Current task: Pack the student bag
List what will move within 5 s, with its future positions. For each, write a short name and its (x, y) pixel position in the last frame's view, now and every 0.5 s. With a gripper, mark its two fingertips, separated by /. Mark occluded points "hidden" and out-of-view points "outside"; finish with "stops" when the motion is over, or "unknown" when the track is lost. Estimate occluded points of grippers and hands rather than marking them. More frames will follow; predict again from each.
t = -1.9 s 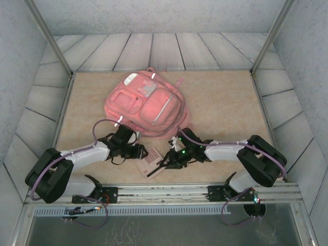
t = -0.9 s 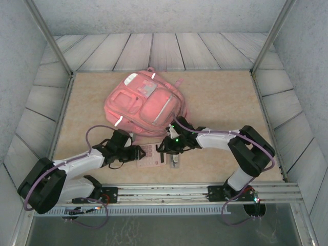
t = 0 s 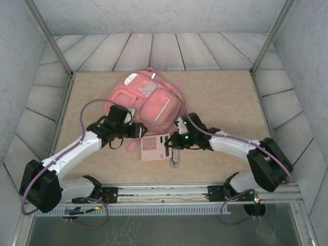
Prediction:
pink backpack: (147, 105) (147, 105) (146, 104) (146, 104) (146, 106) (149, 107) (153, 107) (155, 107) (155, 107) (156, 106) (157, 103)
pink calculator: (156, 147) (191, 132) (203, 137) (199, 136) (182, 124) (167, 111) hidden hidden hidden hidden hidden
small clear plastic case: (175, 155) (175, 155) (175, 155) (175, 155) (175, 155) (175, 155) (175, 155) (175, 155) (175, 155) (176, 150) (179, 142)
robot's left gripper: (136, 127)/(147, 127) (150, 101)/(161, 105) (165, 110)/(174, 116) (167, 111)/(168, 111) (147, 85)/(147, 85) (151, 87)/(152, 88) (160, 89)/(161, 89) (163, 90)/(164, 90) (164, 90)/(165, 91) (173, 104)/(174, 104) (163, 106)/(169, 108)
robot's right gripper: (167, 142)/(168, 142) (203, 129)/(205, 130) (214, 134)/(216, 135) (213, 136)/(215, 136) (197, 127)/(199, 127) (178, 104)/(179, 105) (164, 102)/(165, 103) (161, 99)/(162, 100) (170, 101)/(175, 105) (194, 109)/(200, 113) (190, 123)/(194, 125)

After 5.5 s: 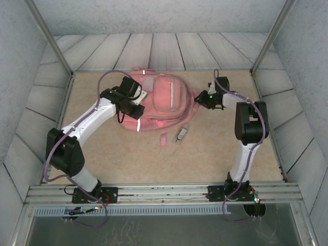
robot's left gripper: (135, 108)/(143, 111) (137, 114)/(144, 122) (139, 112)/(141, 115) (144, 113)/(144, 113) (154, 115)/(155, 116) (161, 117)/(161, 118) (162, 117)/(162, 117) (159, 117)/(160, 118) (156, 118)/(157, 119) stops
robot's right gripper: (196, 99)/(201, 102) (200, 113)/(207, 116) (196, 118)/(202, 120) (184, 117)/(190, 118) (172, 122)/(177, 122) (170, 116)/(175, 116) (173, 114)/(175, 114) (175, 115)/(177, 115) (176, 115)/(179, 115) stops

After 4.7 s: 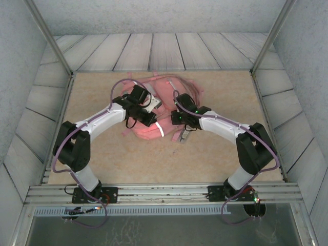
pink backpack: (160, 105) (160, 105) (160, 105) (160, 105) (158, 106) (156, 106) (154, 105) stops
robot's left gripper: (157, 119)/(157, 119) (157, 119)/(157, 119) (157, 119)/(158, 119) (157, 118)/(157, 118) (150, 119)/(150, 119) (148, 119)/(149, 119) (141, 118)/(142, 118) (140, 118)/(148, 122) (168, 114)/(172, 119) (163, 118)/(167, 122) (147, 114)/(153, 120)
robot's right gripper: (176, 114)/(180, 114) (174, 115)/(179, 115) (176, 115)/(177, 115) (181, 115)/(181, 115) (178, 121)/(178, 121) (177, 120)/(177, 120) (183, 118)/(183, 118) (184, 118)/(184, 118) (182, 116)/(182, 116) (178, 120)/(183, 118) (176, 121)/(180, 120)

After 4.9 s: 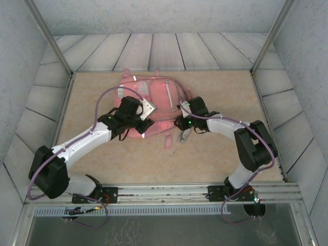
pink backpack: (153, 106) (153, 106) (154, 107) (155, 108) (155, 109) (157, 108) (161, 106) (161, 109) stops
robot's left gripper: (148, 115)/(154, 120) (145, 114)/(152, 120) (159, 114)/(164, 120) (169, 114)/(173, 119) (169, 117)/(170, 118) (151, 112)/(152, 112) (149, 108)/(150, 109) (146, 115)/(152, 120) (158, 116)/(162, 122) (160, 119)/(162, 120) (154, 118)/(154, 118)
robot's right gripper: (176, 121)/(181, 120) (176, 121)/(176, 121) (178, 118)/(178, 118) (179, 119)/(179, 119) (182, 118)/(182, 117) (187, 110)/(188, 110) (179, 115)/(180, 115) (172, 121)/(172, 121) (170, 122)/(171, 122) (170, 122)/(171, 122) (185, 118)/(185, 118)

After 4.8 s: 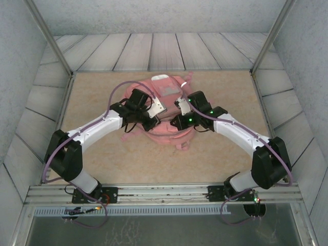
pink backpack: (160, 109) (156, 109) (164, 108) (166, 109) (166, 110) (166, 110) (163, 112) (161, 115) stops
robot's left gripper: (160, 119)/(160, 119) (148, 118)/(148, 118) (144, 112)/(145, 112) (137, 113)/(144, 116) (158, 116)/(162, 120) (166, 116)/(168, 121) (165, 117)/(165, 118) (157, 123)/(157, 124) (152, 132)/(157, 137) (144, 129)/(155, 131) (146, 125)/(152, 124)
robot's right gripper: (174, 120)/(175, 120) (191, 116)/(191, 116) (186, 116)/(186, 116) (178, 121)/(179, 121) (176, 122)/(177, 121) (175, 122)/(175, 122) (183, 118)/(183, 118) (193, 115)/(193, 115) (190, 122)/(194, 123) (180, 109)/(187, 108) (171, 114)/(174, 114)

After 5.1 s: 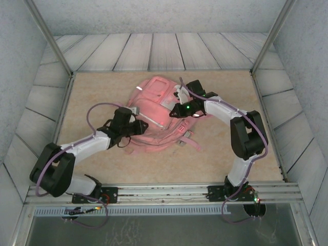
pink backpack: (160, 114) (172, 112) (173, 111) (174, 110) (172, 110) (171, 111) (170, 111) (170, 112) (169, 113) (164, 112) (154, 114)
small clear plastic case: (186, 135) (183, 145) (183, 146) (183, 147) (183, 147) (183, 148) (181, 150) (179, 152) (176, 154) stops
robot's left gripper: (146, 123)/(148, 122) (151, 109)/(153, 109) (144, 103)/(154, 103) (158, 119)/(166, 119) (158, 117)/(164, 116) (158, 116)/(162, 115) (156, 115)/(160, 114) (156, 115)/(157, 115) (151, 116)/(151, 115) (141, 120)/(141, 120) (152, 130)/(153, 130)
robot's right gripper: (171, 114)/(173, 114) (173, 115)/(174, 115) (171, 112)/(172, 112) (170, 109)/(170, 109) (169, 109)/(169, 109) (168, 109)/(168, 109) (166, 109)/(166, 110) (164, 110)/(165, 110) (163, 111)/(164, 111) (166, 110)/(167, 110) (163, 106)/(164, 106)

